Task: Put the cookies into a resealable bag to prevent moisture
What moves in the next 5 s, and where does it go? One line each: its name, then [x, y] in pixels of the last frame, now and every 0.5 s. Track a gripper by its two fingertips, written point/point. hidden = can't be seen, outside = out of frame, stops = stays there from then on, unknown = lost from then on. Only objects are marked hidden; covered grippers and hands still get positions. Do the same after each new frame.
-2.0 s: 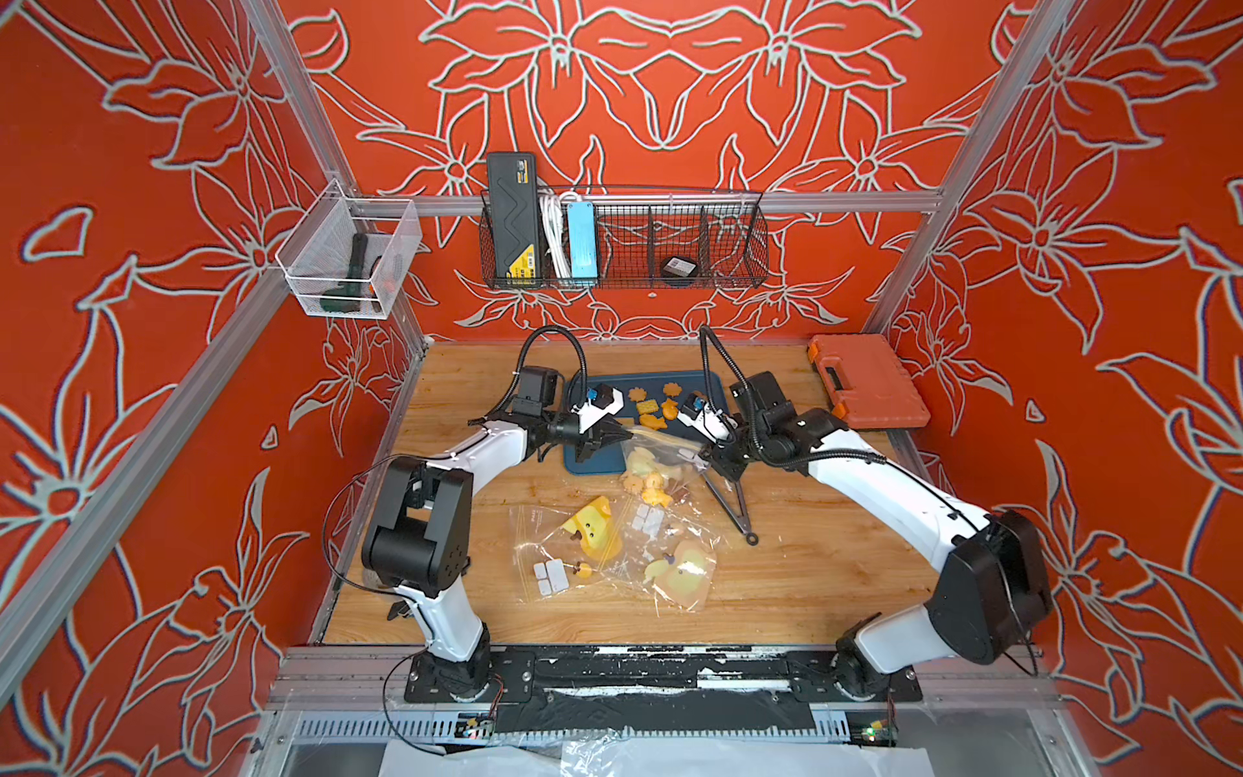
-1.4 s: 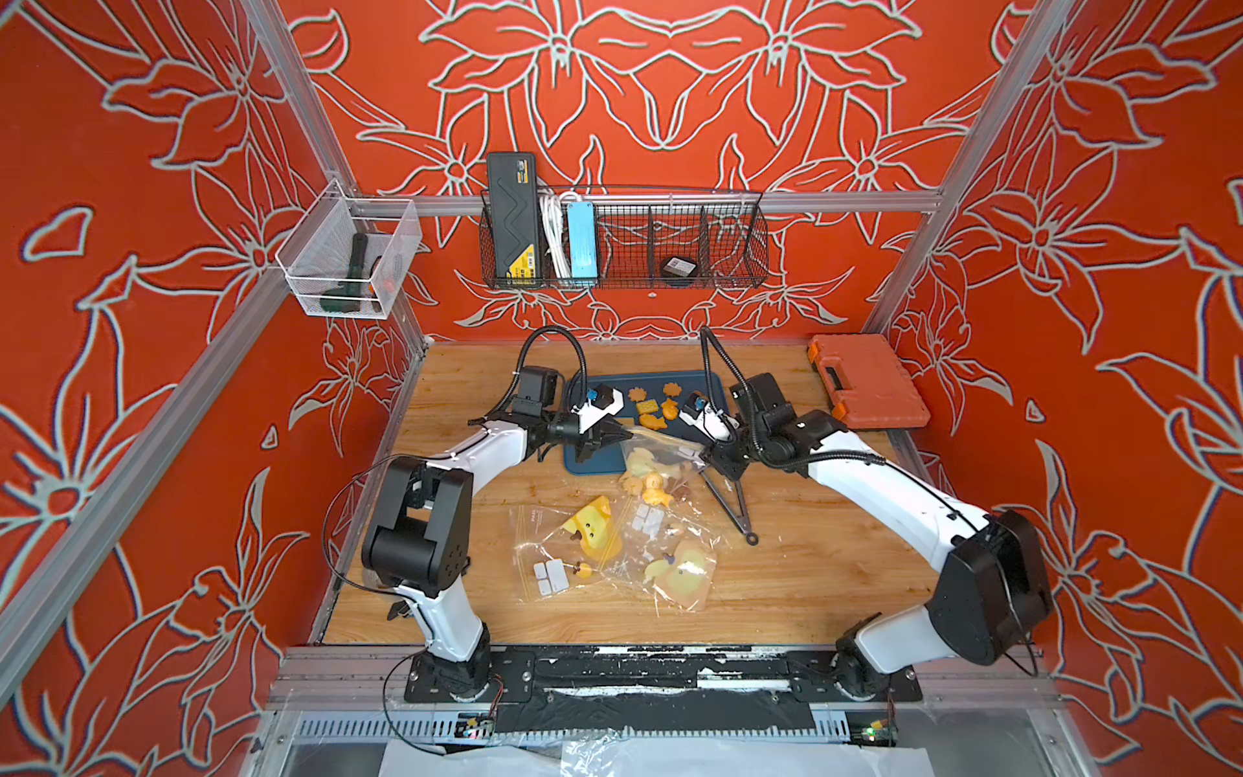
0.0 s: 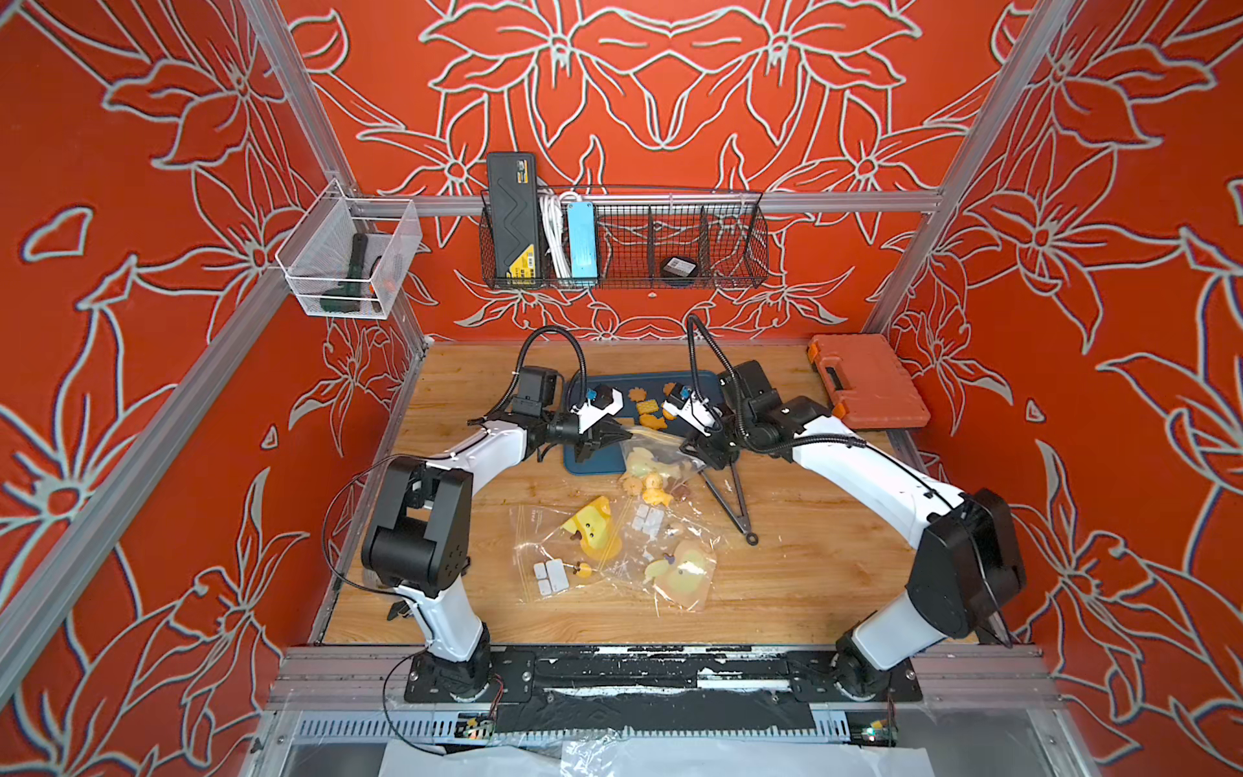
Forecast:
right gripper: [682, 445]/[680, 451] [674, 439]/[672, 445] [668, 435]/[666, 441] [659, 434]/[657, 440] [651, 432]/[649, 437] [644, 429]/[643, 435] [645, 431]/[643, 437] [660, 439]/[658, 444] [680, 447]/[678, 453] [696, 451]/[694, 456] [707, 460]/[705, 466]

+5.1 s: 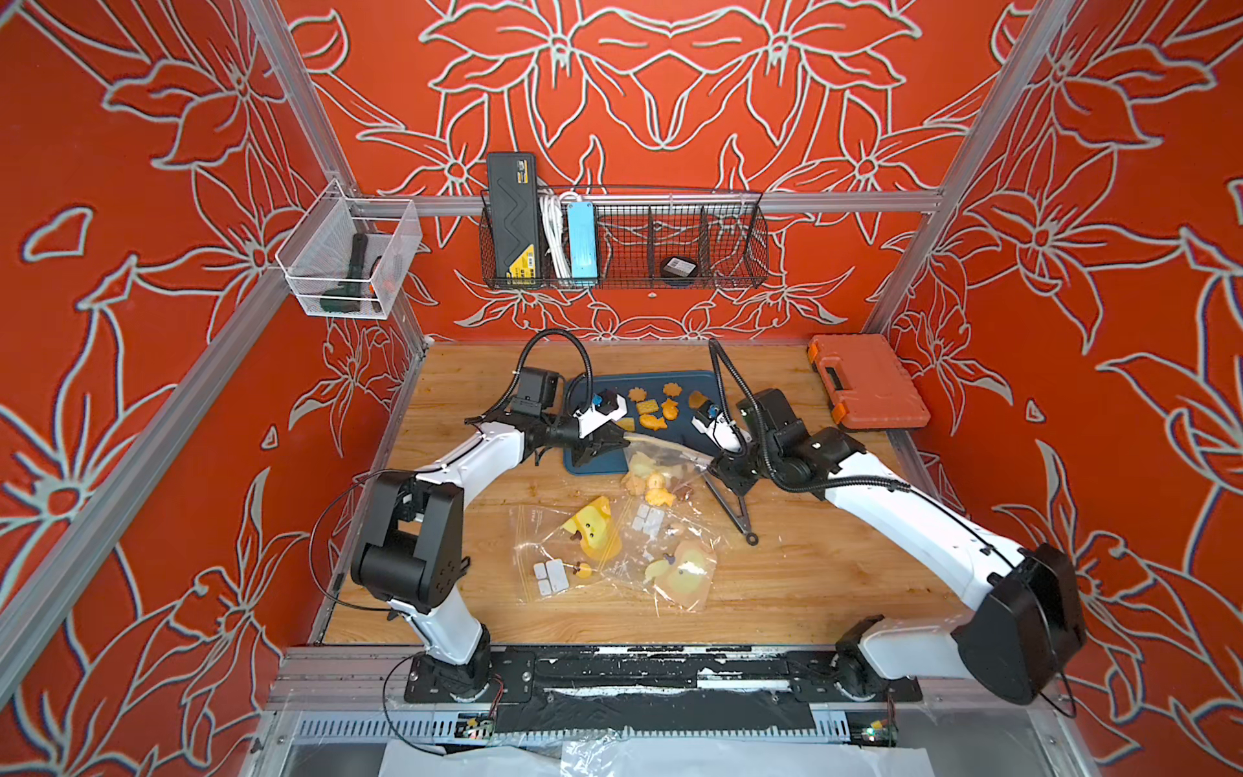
right gripper: [709, 462]/[707, 468] [705, 464]/[701, 472] [658, 451]/[651, 462] [650, 444]/[645, 454] [642, 438]/[639, 446] [637, 433]/[635, 441] [649, 438]/[647, 444] stops

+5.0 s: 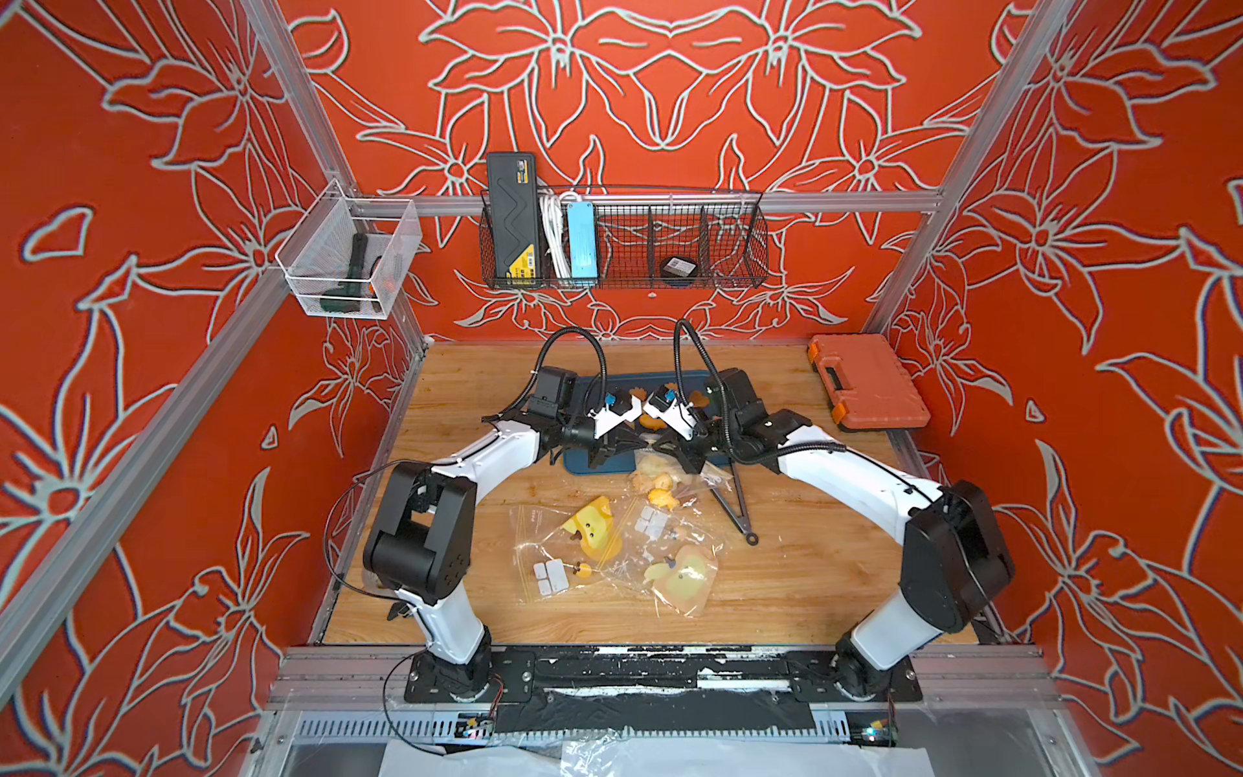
right gripper: [655, 441]/[653, 449] [657, 444]/[655, 449] [662, 446]/[660, 451] [670, 447]/[668, 453] [682, 448]/[680, 454] [694, 452]/[692, 458] [705, 458]/[702, 464] [703, 464]/[699, 470] [694, 458]/[691, 464] [685, 452]/[683, 458] [676, 447]/[674, 453]

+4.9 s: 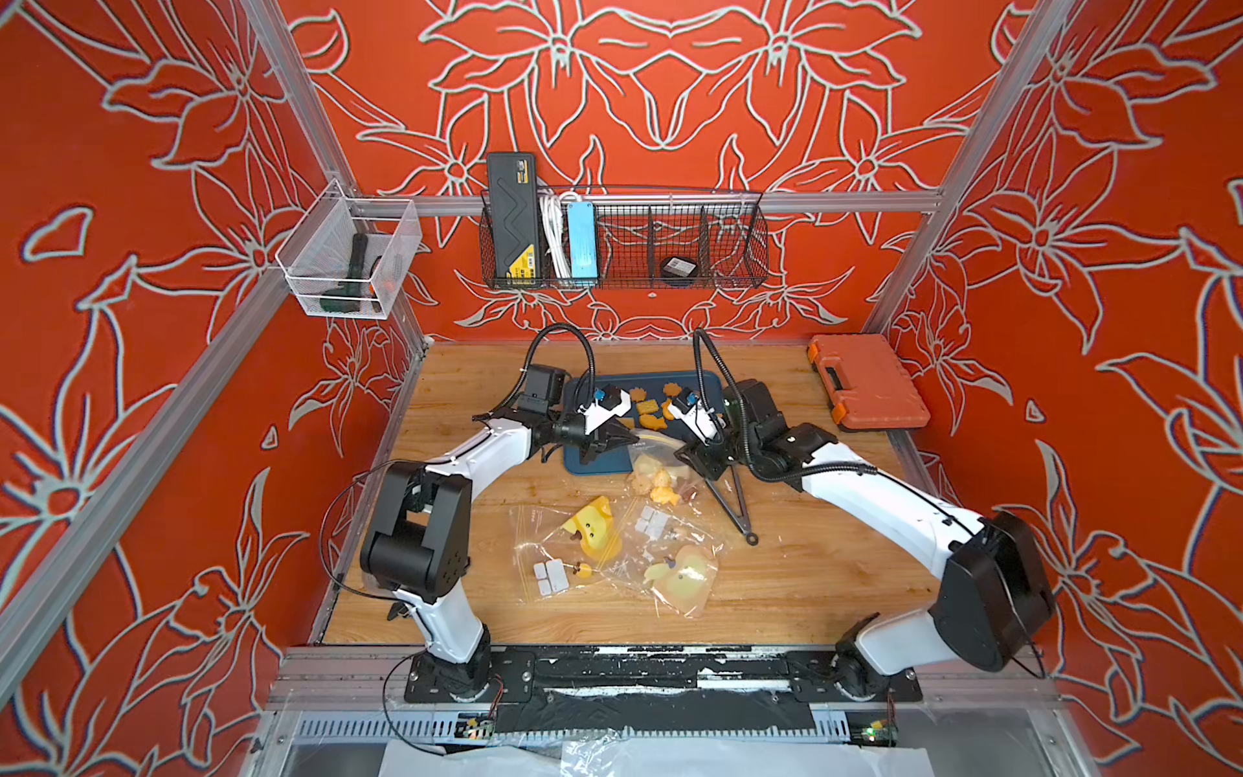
right gripper: [678, 449]/[676, 455] [671, 442]/[669, 448] [662, 439]/[660, 444] [651, 438]/[649, 444] [643, 441]/[641, 447] [646, 441]/[644, 447] [644, 429]/[642, 440] stops

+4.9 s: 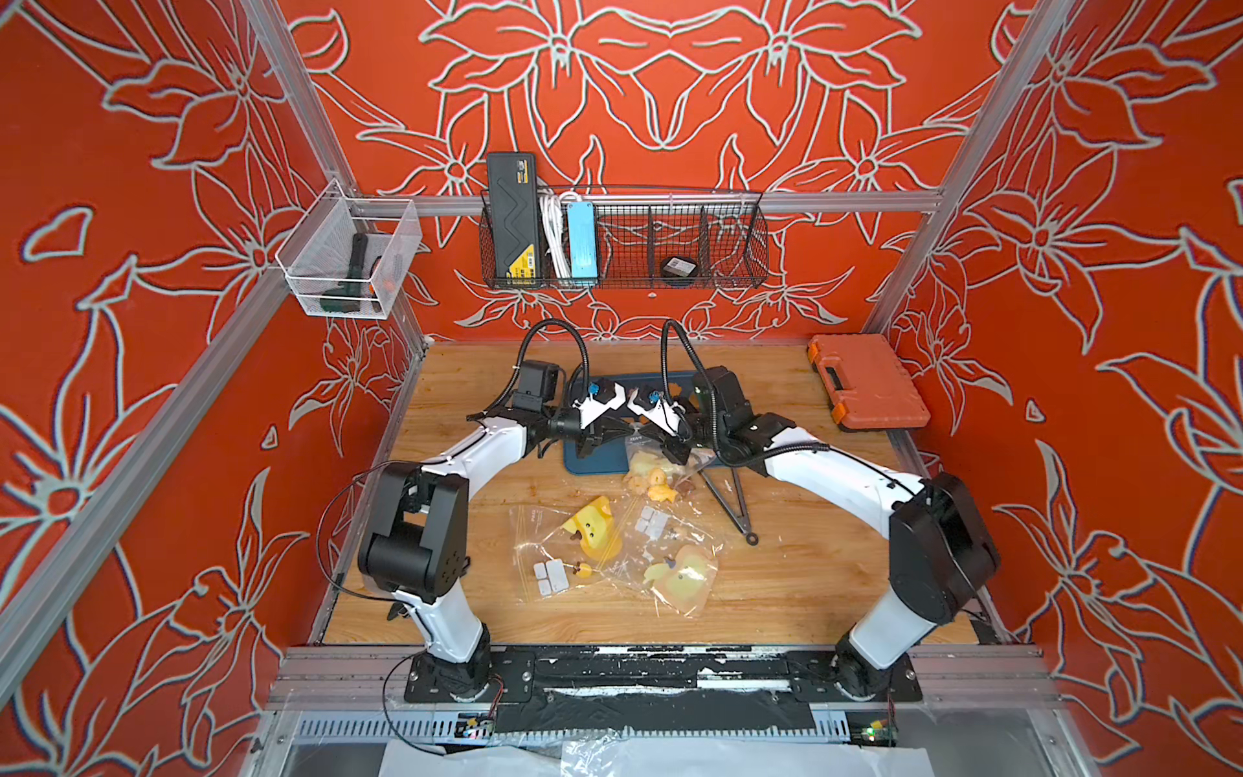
right gripper: [639, 427]/[637, 435] [643, 427]/[641, 435] [655, 429]/[653, 435] [662, 431]/[660, 437] [672, 432]/[670, 437] [672, 433]/[670, 439] [672, 433]/[670, 439] [680, 435]/[678, 441] [687, 439]/[685, 445] [697, 443]/[695, 449] [686, 445]/[682, 451]

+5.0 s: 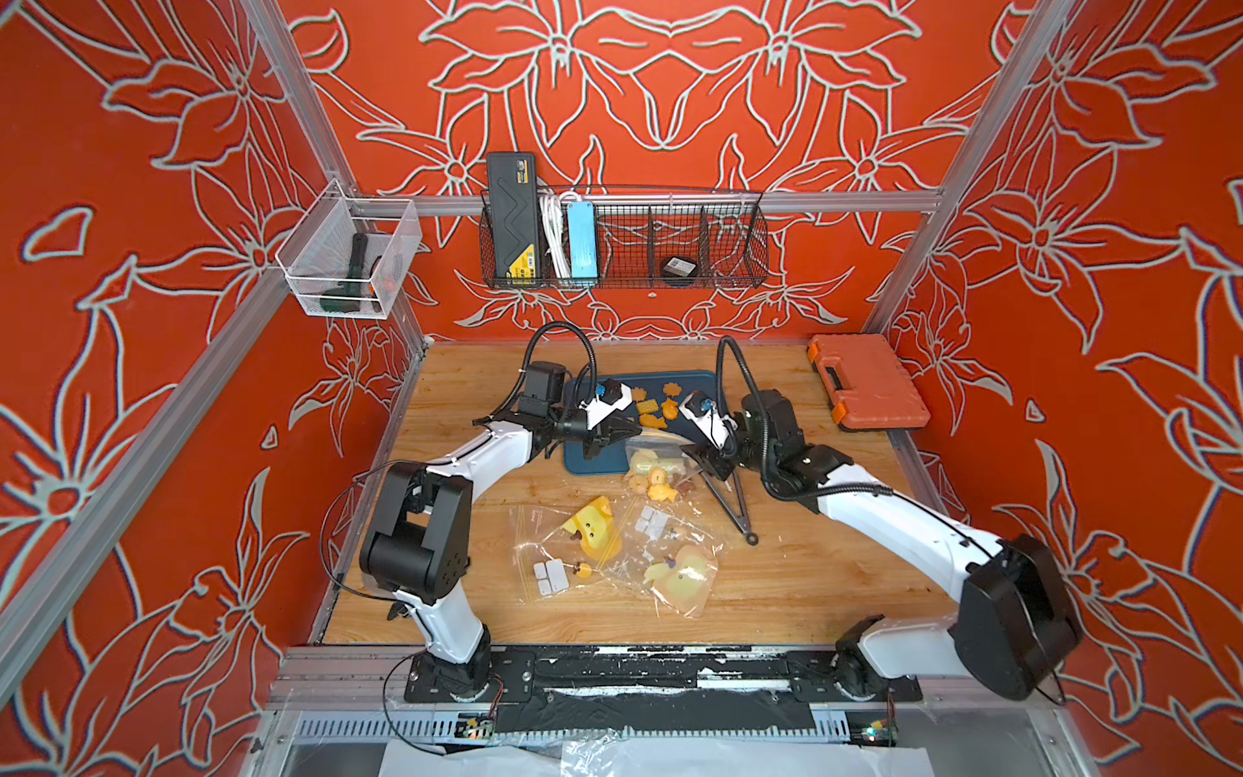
clear resealable bag with cookies: [662, 466] [662, 466] [682, 413] [768, 411] [847, 456] [858, 474] stops
left gripper: [643, 427]/[641, 433] [643, 427]/[641, 433] [619, 379]/[609, 402] [582, 382]/[581, 412] [557, 423]/[561, 455] [574, 448]/[573, 477] [600, 483]/[595, 511] [615, 508]/[608, 534] [610, 514]/[604, 538] stops
right gripper: [686, 445]/[682, 451] [670, 439]/[668, 445] [706, 394]/[704, 400] [790, 393]/[790, 401] [853, 425]/[857, 431] [856, 434]/[863, 436] [767, 513]/[778, 528] [700, 572]/[713, 599] [704, 576]/[713, 605] [707, 568]/[713, 587] [709, 561]/[713, 572]

